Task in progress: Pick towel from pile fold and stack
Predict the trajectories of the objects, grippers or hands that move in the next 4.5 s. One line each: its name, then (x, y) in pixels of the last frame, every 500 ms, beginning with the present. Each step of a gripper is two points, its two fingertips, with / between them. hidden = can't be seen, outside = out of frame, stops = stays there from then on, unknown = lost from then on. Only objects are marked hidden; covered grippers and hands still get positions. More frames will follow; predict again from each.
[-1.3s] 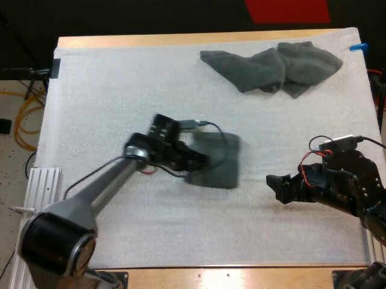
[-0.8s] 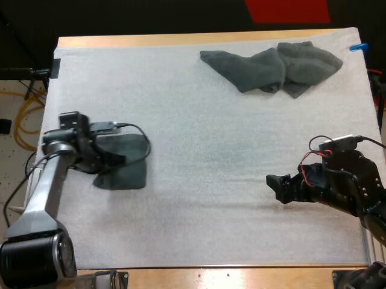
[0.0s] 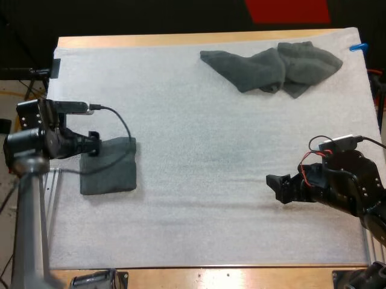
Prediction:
robot's left gripper: (50, 138)/(94, 131) (86, 126)/(133, 127) (57, 140)/(109, 138) (37, 210)/(93, 207) (50, 243)/(102, 239) (55, 209)/(106, 206) (59, 204)/(109, 201) stops
robot's right gripper: (270, 182)/(298, 163) (282, 166)/(313, 151) (351, 147)/outside (360, 180)/outside (356, 200)/outside (355, 198)/outside (350, 201)/outside stops

